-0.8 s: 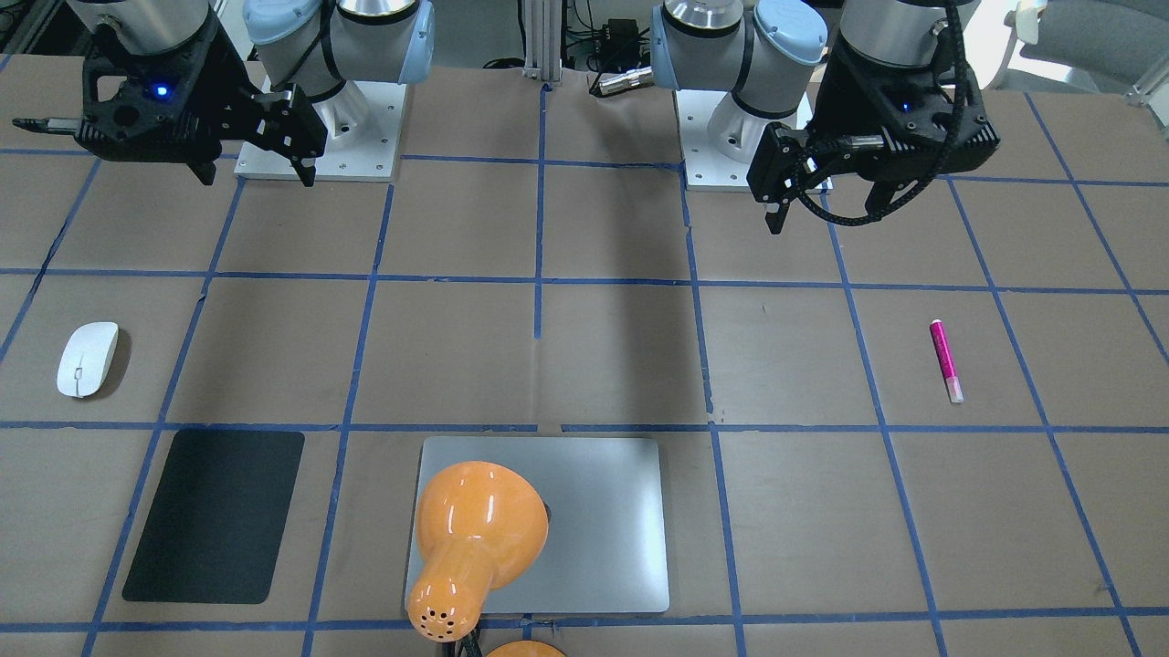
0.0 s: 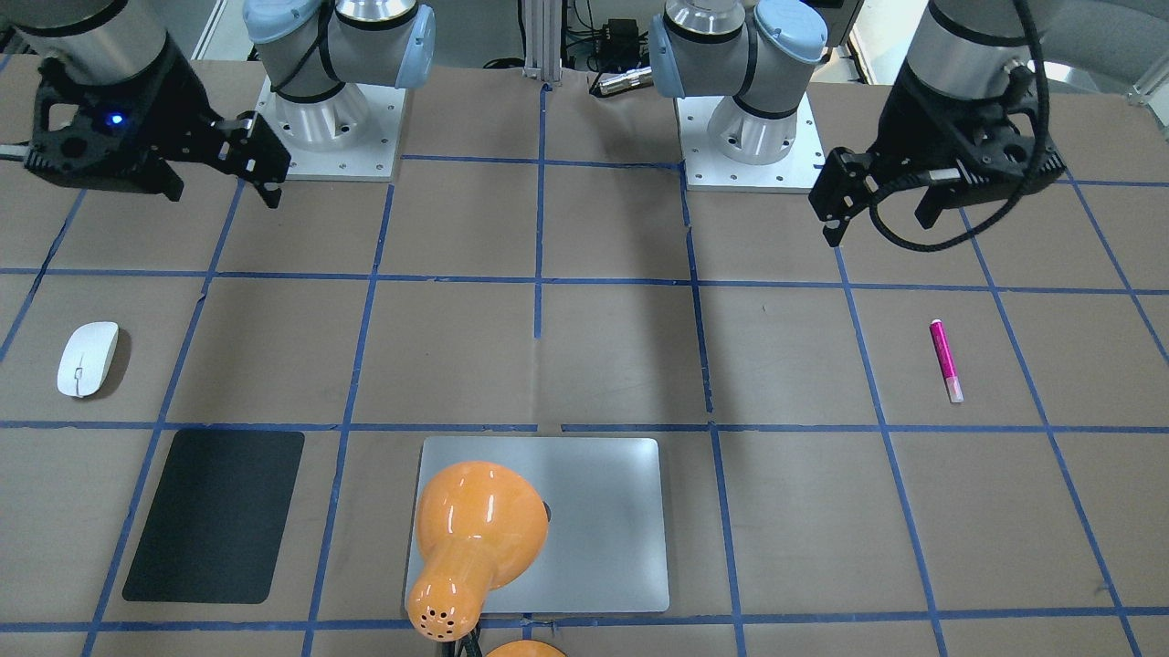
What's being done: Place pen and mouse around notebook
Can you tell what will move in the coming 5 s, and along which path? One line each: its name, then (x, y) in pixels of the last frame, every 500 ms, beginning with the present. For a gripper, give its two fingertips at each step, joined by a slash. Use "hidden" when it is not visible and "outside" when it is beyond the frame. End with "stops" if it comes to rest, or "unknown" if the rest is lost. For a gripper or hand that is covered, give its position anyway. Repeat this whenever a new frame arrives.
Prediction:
pink pen: (946, 361) (946, 361) (946, 361) (943, 361) (937, 361) (930, 361) (887, 371) (773, 369) (645, 366) (552, 364) (543, 365)
white computer mouse: (88, 358) (88, 358) (88, 358) (88, 358) (88, 358) (88, 358) (88, 358) (100, 384) (115, 417) (148, 460) (209, 516)
robot's left gripper: (917, 224)/(831, 240) (978, 315)/(905, 322) (986, 355)/(926, 347) (976, 370)/(922, 362) (951, 373)/(930, 371) (937, 372)/(928, 374) (855, 383)/(848, 390) (729, 372)/(724, 381) (615, 353)/(612, 363) (564, 366)/(562, 376) (555, 361)/(551, 379)
robot's right gripper: (273, 203)/(184, 197) (146, 298)/(64, 290) (111, 346)/(34, 346) (101, 358)/(29, 363) (113, 367)/(44, 372) (120, 368)/(53, 373) (113, 369)/(70, 373) (98, 373)/(55, 376) (90, 409)/(42, 412) (181, 476)/(133, 476) (234, 532)/(188, 529)

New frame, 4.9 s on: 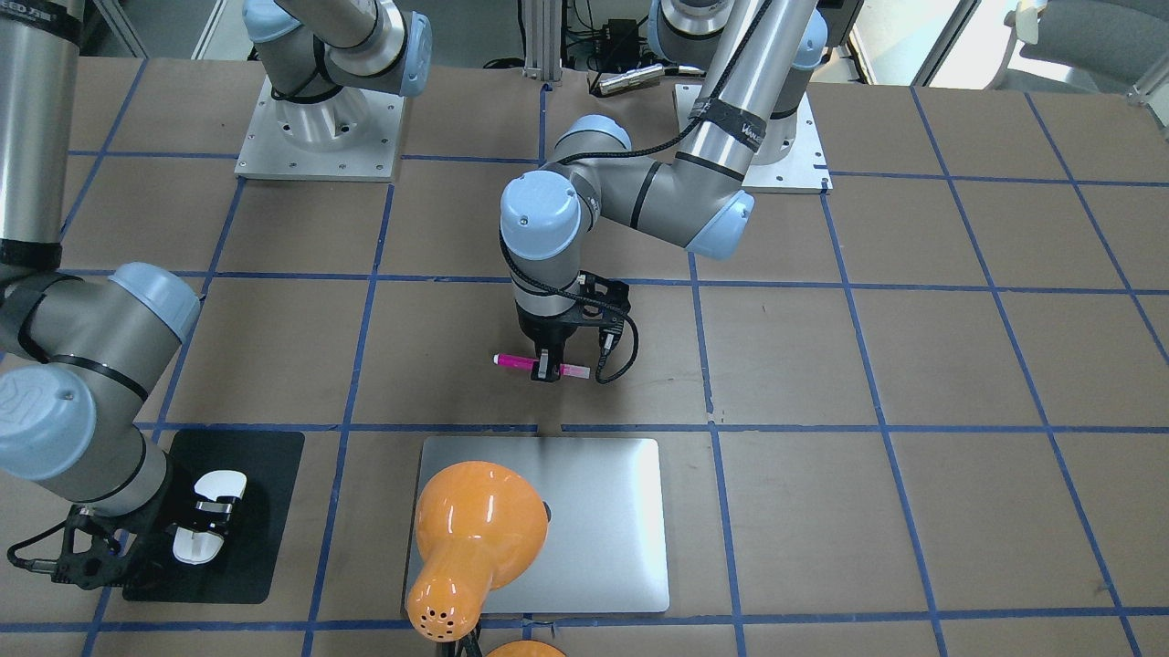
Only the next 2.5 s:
robot's left gripper: (555, 364)/(553, 377) (569, 335)/(552, 381) (667, 282)/(604, 322) (796, 249)/(712, 261) (808, 244)/(723, 247) (810, 243)/(724, 241)
robot's right gripper: (231, 529)/(185, 526) (242, 530)/(185, 526) (229, 488)/(151, 482) (240, 340)/(154, 329) (281, 243)/(191, 234) (285, 217)/(194, 209)

